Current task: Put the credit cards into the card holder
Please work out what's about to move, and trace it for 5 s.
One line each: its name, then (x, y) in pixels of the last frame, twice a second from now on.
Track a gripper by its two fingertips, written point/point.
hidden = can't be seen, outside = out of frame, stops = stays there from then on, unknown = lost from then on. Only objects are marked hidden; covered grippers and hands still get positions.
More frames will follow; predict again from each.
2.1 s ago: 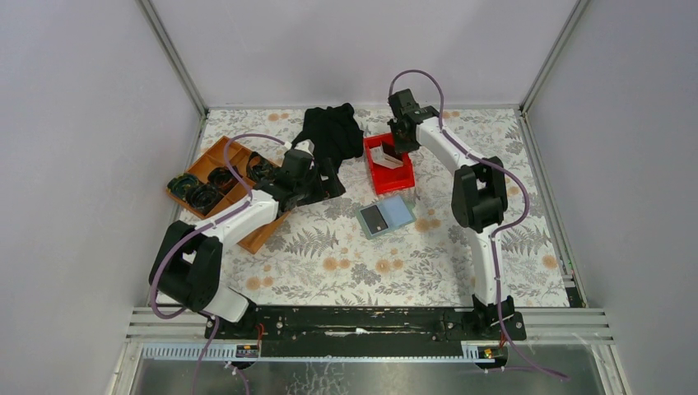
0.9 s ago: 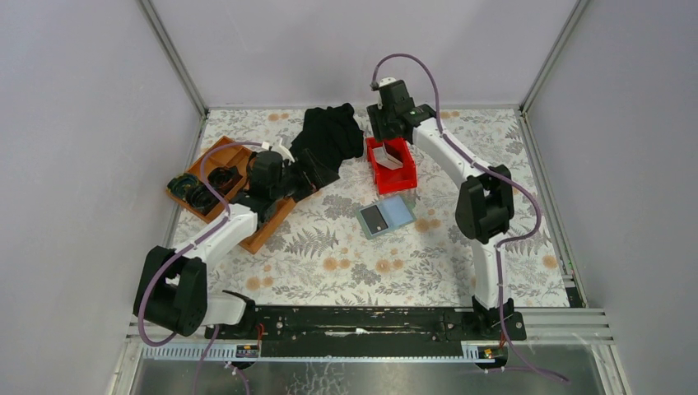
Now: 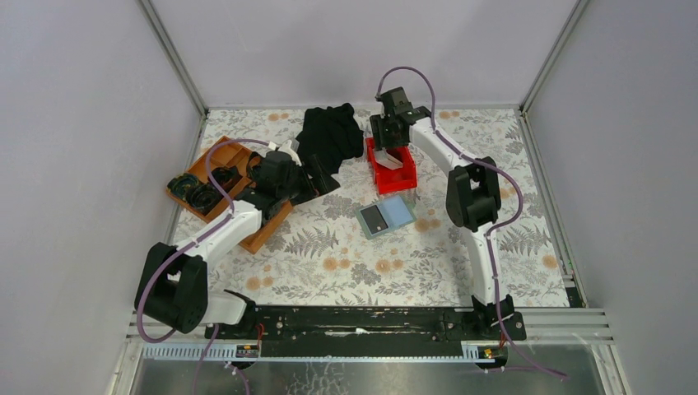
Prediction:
black credit card: (394, 153) (394, 153) (392, 153) (390, 153) (390, 153) (390, 153) (390, 153) (394, 152) (398, 148) (387, 171) (374, 196)
robot's left gripper: (317, 193)/(339, 184) (318, 192)/(339, 184) (319, 193)/(341, 185) (321, 194)/(342, 186) (322, 194)/(343, 187) (324, 195)/(344, 188) (325, 196)/(346, 189) (327, 197)/(348, 190) (329, 184)/(352, 179) (337, 181)/(358, 181) (355, 186)/(369, 190)
robot's right gripper: (377, 149)/(391, 146) (379, 151)/(390, 150) (379, 151)/(385, 150) (378, 151)/(383, 151) (378, 151)/(384, 151) (378, 152)/(384, 152) (379, 149)/(384, 149) (396, 144)/(396, 144) (401, 139)/(401, 139) (394, 163)/(394, 163) (383, 196)/(383, 196)

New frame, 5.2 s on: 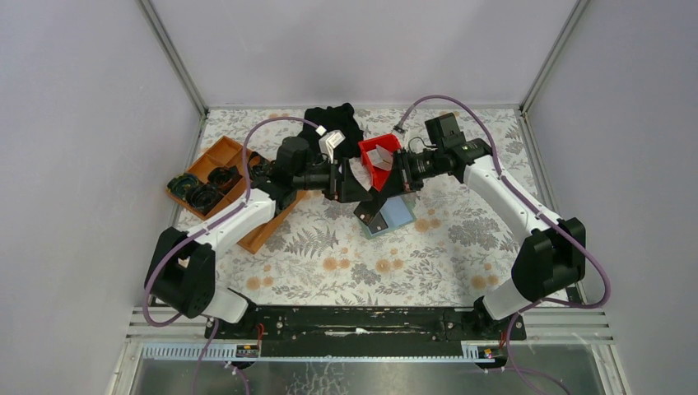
black credit card: (369, 208) (366, 208) (365, 209) (360, 220) (375, 223) (376, 218) stops
robot's left gripper: (360, 191)/(371, 195) (366, 198)/(370, 200) (368, 204)/(368, 204) (362, 217)/(362, 217) (374, 219)/(374, 219) (372, 211)/(372, 211) (376, 208)/(376, 208) (379, 209)/(379, 209) (379, 211)/(379, 211) stops
robot's right gripper: (379, 196)/(379, 196) (374, 195)/(374, 195) (376, 196)/(376, 196) (378, 194)/(380, 195) (403, 196)/(403, 196) (411, 205)/(411, 205) stops

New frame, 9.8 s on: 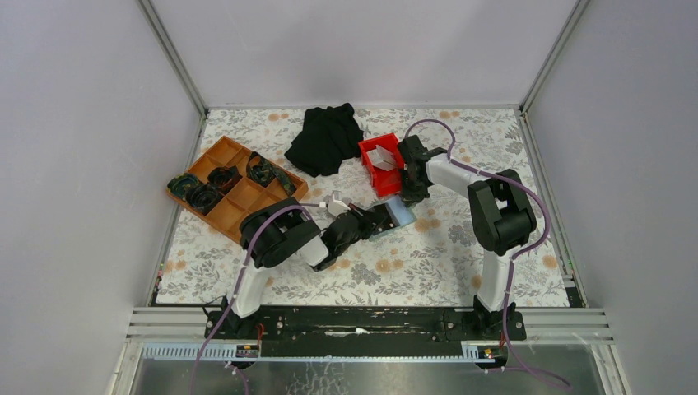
black credit card: (383, 217) (391, 215) (394, 215) (395, 214) (396, 214) (398, 214) (399, 214) (399, 214) (397, 213) (384, 217) (376, 220)
light blue card holder: (387, 217) (388, 219) (388, 219) (388, 219) (388, 219) (388, 219) (388, 219) (388, 219) (387, 219) (376, 224) (368, 227)
robot's left gripper: (383, 214)/(383, 214) (391, 211)/(391, 210) (388, 217)/(395, 210) (381, 220)/(388, 216) (382, 217)/(382, 217) (382, 216)/(382, 216) (385, 213)/(385, 213) (384, 212)/(384, 212) (363, 214)/(363, 214) (352, 233)/(352, 233) (342, 238)/(342, 238)
robot's right gripper: (407, 206)/(407, 206) (407, 205)/(407, 205) (407, 205)/(407, 205) (407, 206)/(407, 206) (406, 206)/(406, 206) (406, 206)/(406, 206) (406, 206)/(406, 206) (406, 206)/(406, 206) (406, 206)/(406, 206) (387, 212)/(387, 212) (387, 212)/(387, 212)

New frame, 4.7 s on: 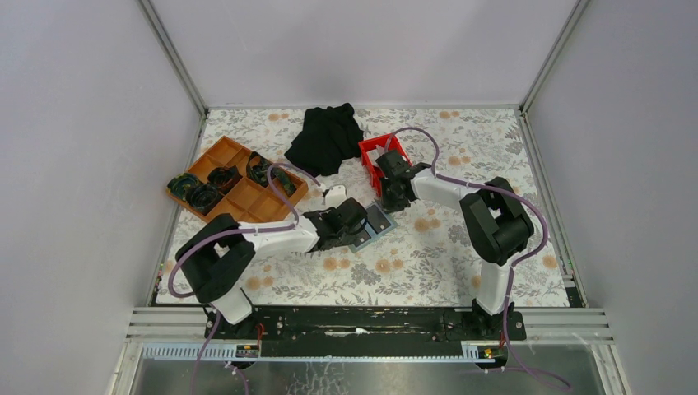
robot's left gripper: (349, 236)/(349, 236) (340, 241)/(340, 241) (339, 240)/(339, 240) (332, 241)/(332, 241) (325, 237)/(326, 237) (313, 234)/(336, 230) stops
robot's right gripper: (387, 212)/(387, 212) (387, 214)/(387, 214) (387, 221)/(387, 221) (394, 227)/(394, 227) (376, 179)/(386, 178) (376, 156)/(391, 155) (377, 152)/(392, 152) (376, 153)/(385, 153) stops

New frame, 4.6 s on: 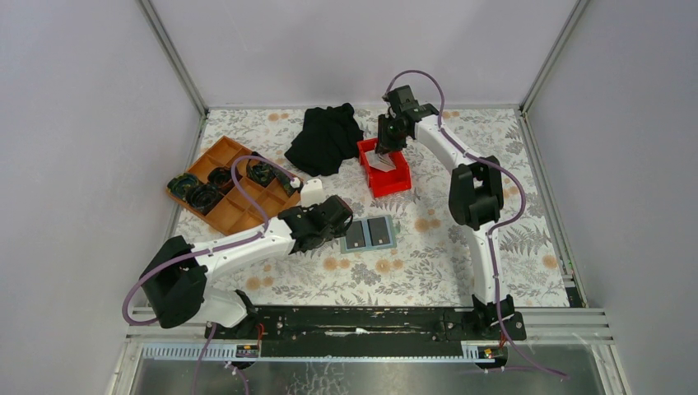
white credit card with black stripe: (381, 160) (381, 160) (381, 159) (383, 157) (393, 159) (388, 176) (377, 198) (369, 214) (363, 217) (361, 218) (357, 207)
robot's left gripper: (312, 233)/(337, 227) (311, 233)/(336, 228) (310, 235)/(335, 229) (310, 235)/(335, 229) (317, 221)/(345, 215) (323, 197)/(350, 191) (350, 194)/(371, 197) (353, 201)/(367, 204) (363, 210)/(363, 211) (362, 210)/(362, 210) (356, 197)/(356, 197)
robot's right gripper: (376, 152)/(381, 152) (375, 151)/(380, 151) (373, 152)/(377, 153) (383, 152)/(385, 152) (396, 153)/(396, 153) (402, 155)/(402, 155) (388, 196)/(388, 196) (376, 201)/(376, 201) (371, 205)/(371, 205) (367, 200)/(372, 201) (374, 207)/(381, 208)

